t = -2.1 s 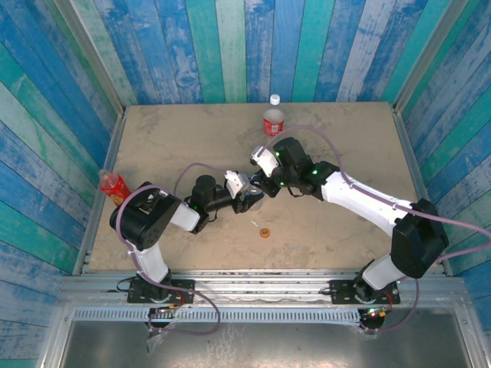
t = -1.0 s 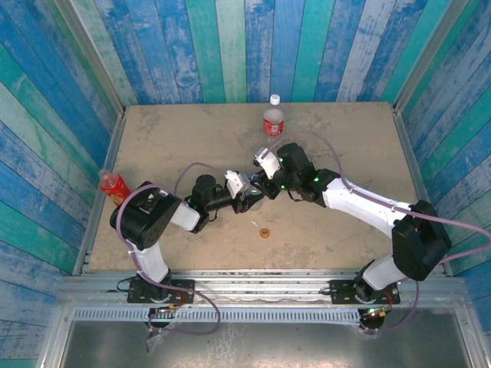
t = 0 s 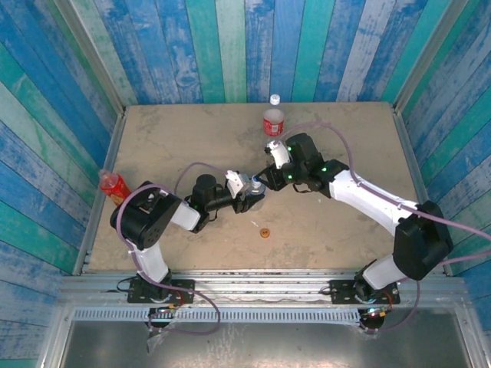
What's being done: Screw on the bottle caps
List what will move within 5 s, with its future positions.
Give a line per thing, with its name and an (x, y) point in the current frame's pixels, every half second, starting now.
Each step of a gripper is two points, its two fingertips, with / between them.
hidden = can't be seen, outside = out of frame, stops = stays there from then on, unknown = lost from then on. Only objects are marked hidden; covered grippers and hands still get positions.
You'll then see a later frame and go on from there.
robot's right gripper: (257, 177)/(265, 172) (256, 178)/(261, 175) (256, 178)/(259, 176) (260, 184)/(263, 182) (260, 188)/(268, 180) (264, 188)/(266, 174) (261, 193)/(260, 180) stops

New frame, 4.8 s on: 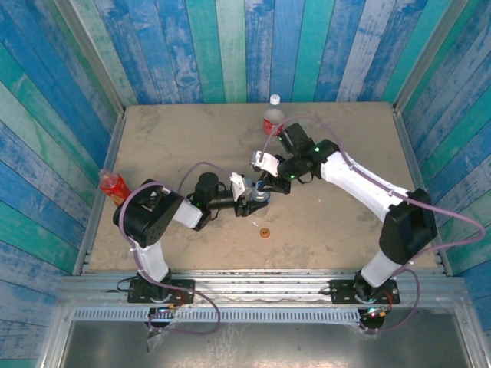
robot's right gripper: (259, 190)/(261, 183) (257, 188)/(262, 182) (257, 190)/(266, 182) (270, 190)/(279, 175) (261, 193)/(261, 179) (259, 192)/(259, 182) (259, 186)/(261, 180) (258, 183)/(263, 178) (257, 184)/(263, 179) (257, 184)/(262, 179) (258, 190)/(266, 180)

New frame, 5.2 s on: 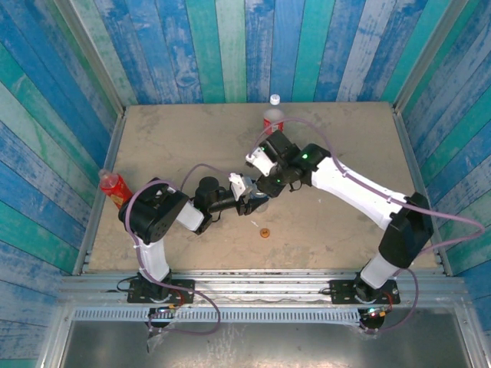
clear bottle with blue label: (259, 196) (259, 196) (259, 196) (259, 197) (261, 200) (262, 199) (262, 202) (260, 189) (254, 174) (254, 174) (256, 190)
blue and white bottle cap: (260, 182) (260, 182) (260, 183) (260, 183) (262, 185) (264, 185) (262, 186) (261, 174) (256, 159) (254, 159) (256, 178)
robot's left gripper: (260, 183)/(267, 198) (260, 183)/(267, 198) (260, 183)/(267, 198) (260, 183)/(267, 198) (265, 190)/(268, 205) (269, 191)/(268, 207) (268, 192)/(266, 209) (264, 177)/(268, 193) (255, 164)/(264, 177) (254, 160)/(263, 176) (261, 179)/(263, 198)
robot's right gripper: (260, 189)/(269, 177) (261, 180)/(269, 174) (261, 180)/(263, 178) (263, 186)/(267, 183) (267, 189)/(273, 173) (263, 195)/(264, 178) (260, 192)/(260, 184) (260, 180)/(263, 172) (252, 163)/(259, 158) (262, 175)/(273, 162) (259, 188)/(261, 171)

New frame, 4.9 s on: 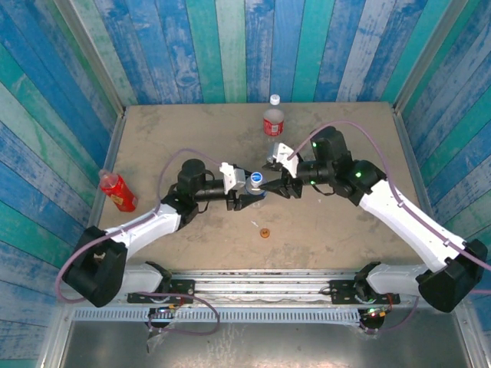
clear bottle with blue label: (255, 189) (257, 192) (253, 173) (251, 159) (249, 176) (252, 192) (252, 194) (246, 177) (247, 177) (252, 189) (250, 184)
blue and white bottle cap: (256, 177) (257, 180) (254, 157) (249, 145) (253, 165) (256, 184) (256, 184) (252, 166) (256, 167) (258, 180) (259, 176)
robot's left gripper: (260, 178)/(263, 196) (262, 181)/(264, 201) (254, 161)/(263, 176) (247, 150)/(260, 161) (251, 163)/(259, 180) (257, 187)/(259, 205) (257, 187)/(259, 206) (246, 160)/(256, 176) (253, 169)/(260, 187) (260, 184)/(261, 203) (256, 172)/(261, 190)
robot's right gripper: (261, 186)/(264, 169) (255, 186)/(255, 178) (251, 166)/(255, 159) (246, 151)/(253, 146) (260, 186)/(266, 164) (256, 198)/(253, 180) (254, 194)/(252, 186) (249, 163)/(256, 159) (257, 181)/(265, 167) (259, 192)/(258, 178) (256, 178)/(259, 171)

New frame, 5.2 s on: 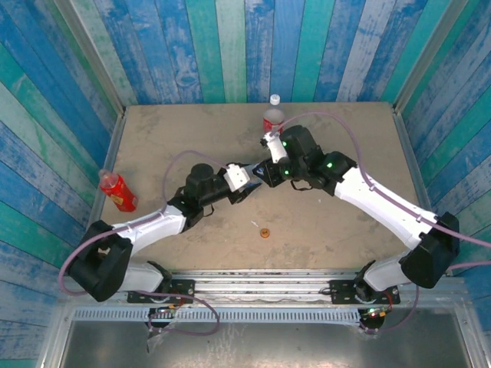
clear bottle with blue label: (248, 177) (254, 171) (261, 179) (262, 186) (254, 173) (257, 181) (265, 193) (266, 195) (266, 190) (266, 186) (266, 181)
blue and white bottle cap: (259, 170) (266, 163) (274, 171) (274, 179) (267, 166) (269, 175) (281, 187) (281, 189) (281, 183) (281, 178) (281, 173)
robot's left gripper: (251, 166)/(260, 183) (256, 162)/(265, 179) (269, 170)/(273, 189) (270, 175)/(273, 194) (255, 162)/(266, 179) (256, 171)/(266, 188) (272, 184)/(277, 203) (273, 186)/(278, 205) (270, 178)/(277, 196) (268, 166)/(277, 184) (270, 172)/(278, 190)
robot's right gripper: (255, 171)/(261, 168) (254, 177)/(268, 168) (279, 193)/(278, 170) (273, 183)/(272, 174) (261, 166)/(268, 164) (267, 165)/(281, 155) (279, 193)/(276, 173) (281, 194)/(277, 181) (278, 185)/(279, 177) (276, 169)/(283, 167) (281, 177)/(289, 161)

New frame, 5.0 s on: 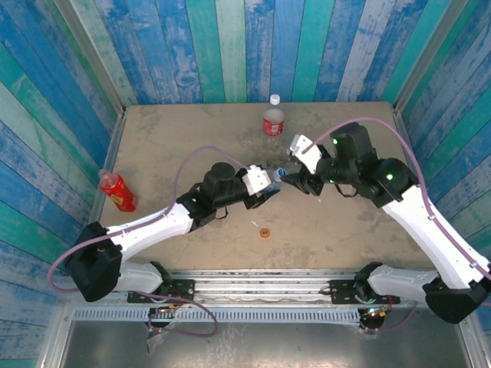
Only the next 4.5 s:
clear bottle with blue label: (266, 181) (264, 186) (263, 191) (261, 186) (261, 180) (261, 191) (262, 194) (259, 190) stops
blue and white bottle cap: (281, 173) (278, 179) (275, 185) (274, 180) (277, 176) (275, 188) (276, 190) (274, 186) (272, 182) (272, 181)
robot's left gripper: (270, 173)/(278, 191) (268, 182)/(274, 201) (267, 182)/(273, 202) (263, 172)/(271, 190) (263, 169)/(270, 187) (266, 182)/(271, 201) (267, 184)/(272, 204) (263, 176)/(270, 195) (265, 176)/(271, 194) (268, 178)/(272, 197)
robot's right gripper: (281, 178)/(289, 161) (282, 185)/(279, 168) (278, 194)/(274, 180) (273, 182)/(275, 175) (274, 173)/(285, 168) (279, 189)/(279, 168) (276, 194)/(274, 186) (269, 184)/(273, 178) (270, 182)/(280, 175) (273, 194)/(279, 177)

